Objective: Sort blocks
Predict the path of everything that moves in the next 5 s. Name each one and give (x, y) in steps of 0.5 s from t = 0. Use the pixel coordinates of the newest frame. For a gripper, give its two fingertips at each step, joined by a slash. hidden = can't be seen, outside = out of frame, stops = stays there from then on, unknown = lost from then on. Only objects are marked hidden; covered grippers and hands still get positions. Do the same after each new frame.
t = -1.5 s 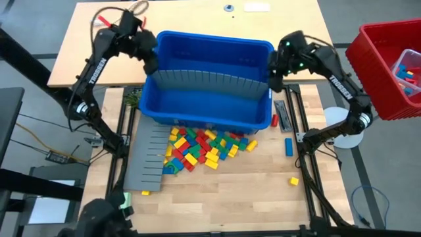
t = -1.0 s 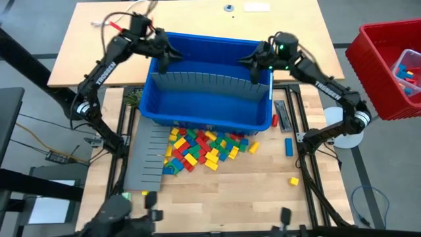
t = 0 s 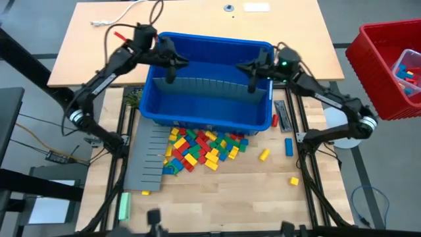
gray slotted divider: (148, 151) (148, 151) (148, 151) (148, 151) (148, 151) (148, 151) (148, 152) (151, 156) (153, 160) (156, 163) (160, 160)
yellow cylinder block: (264, 155) (271, 159) (277, 163) (284, 169) (290, 173) stops
mint green box: (124, 206) (124, 206) (124, 206) (124, 206) (124, 206) (124, 206) (124, 207) (123, 211) (123, 214) (122, 219) (122, 220)
robot's left gripper: (188, 61)/(188, 64) (175, 104)/(175, 107) (178, 160)/(178, 160) (201, 193)/(201, 195) (169, 184)/(170, 192) (162, 191)/(164, 198) (157, 190)/(160, 196) (152, 182)/(155, 186) (156, 190)/(156, 191) (162, 200)/(162, 200) (164, 191)/(164, 191)
robot's right gripper: (236, 65)/(236, 65) (236, 105)/(236, 105) (235, 140)/(235, 140) (239, 161)/(239, 161) (242, 167)/(242, 167) stops

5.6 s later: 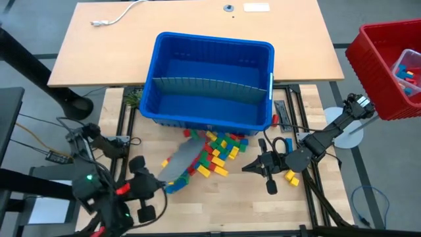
gray slotted divider: (182, 158) (189, 167) (193, 162) (191, 160) (189, 156) (187, 153) (188, 151) (193, 157) stops
pile of colored blocks: (207, 155) (210, 162) stops
robot's left gripper: (165, 182)/(165, 183) (167, 169)/(167, 170) (168, 165)/(169, 166) (148, 162)/(148, 163) (149, 172)/(149, 173) (149, 158)/(150, 159) (149, 156)/(149, 156) (153, 152)/(153, 153) (158, 150)/(158, 150) stops
robot's right gripper: (243, 170)/(243, 170) (243, 166)/(243, 166) (242, 165)/(241, 156) (258, 174)/(258, 164) (242, 170)/(242, 159) (241, 182)/(238, 172) (235, 163)/(236, 154) (234, 165)/(234, 157) (235, 169)/(233, 162) (233, 162)/(233, 155) (233, 167)/(232, 160)

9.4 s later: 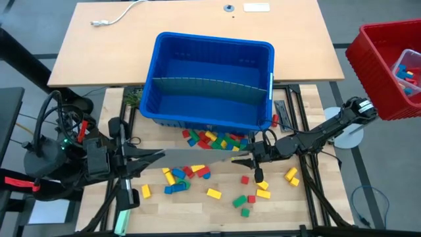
gray slotted divider: (197, 158) (198, 158) (198, 158) (201, 154) (209, 146) (217, 137) (218, 137) (216, 139) stops
robot's left gripper: (162, 151)/(162, 151) (162, 151)/(162, 151) (162, 151)/(162, 152) (165, 145)/(165, 146) (131, 98)/(139, 110) (130, 98)/(137, 110) (162, 105)/(167, 117) (187, 107)/(192, 117) (206, 117)/(209, 128) (209, 124)/(212, 134) (213, 130)/(213, 131)
robot's right gripper: (232, 161)/(231, 156) (232, 161)/(231, 156) (232, 159)/(231, 155) (231, 155)/(231, 154) (242, 139)/(242, 139) (253, 125)/(253, 125) (247, 117)/(247, 117) (231, 120)/(231, 120) (216, 129)/(216, 129) stops

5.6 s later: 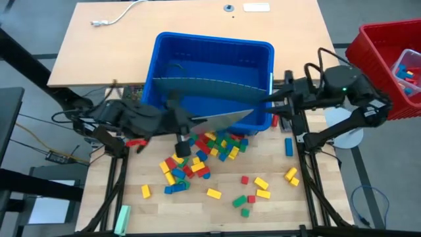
gray slotted divider: (215, 124) (214, 109) (212, 110) (211, 114) (209, 115) (209, 114) (210, 112) (210, 110) (219, 99) (234, 81) (236, 78)
robot's left gripper: (204, 116)/(204, 117) (187, 100)/(187, 100) (185, 99)/(185, 100) (185, 99)/(185, 100) (185, 99)/(186, 100) (186, 100)/(186, 100) (186, 100)/(186, 101) (185, 98)/(185, 99) (169, 86)/(172, 96) (165, 92)/(168, 102) (179, 98)/(183, 111)
robot's right gripper: (263, 109)/(263, 101) (260, 123)/(259, 117) (249, 123)/(249, 117) (239, 122)/(239, 116) (249, 122)/(248, 116) (241, 124)/(240, 113) (233, 121)/(233, 115) (230, 119)/(230, 118) (244, 108)/(244, 108) (265, 93)/(265, 93) (269, 90)/(269, 90)

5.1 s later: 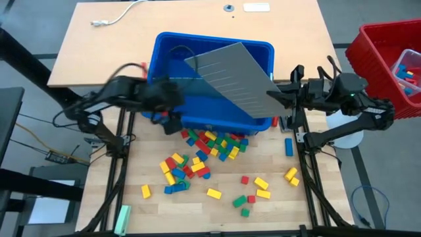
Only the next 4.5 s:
gray slotted divider: (236, 78) (247, 75) (258, 71) (257, 72) (256, 72) stops
blue plastic bin: (207, 84) (207, 84) (207, 84) (205, 81) (202, 79) (200, 77) (199, 74) stops
gray curved divider: (209, 89) (209, 89) (209, 89) (206, 86) (204, 82) (203, 79) (205, 76) (207, 71) stops
robot's left gripper: (181, 100)/(184, 113) (179, 106)/(182, 117) (192, 116)/(193, 127) (196, 115)/(197, 123) (201, 109)/(203, 114) (210, 98)/(212, 103) (224, 94)/(227, 97) (239, 81)/(240, 81) (240, 83)/(242, 87) (196, 88)/(198, 97)
robot's right gripper: (269, 91)/(269, 91) (287, 84)/(287, 84) (287, 84)/(287, 84) (287, 83)/(287, 83) (286, 84)/(286, 84) stops

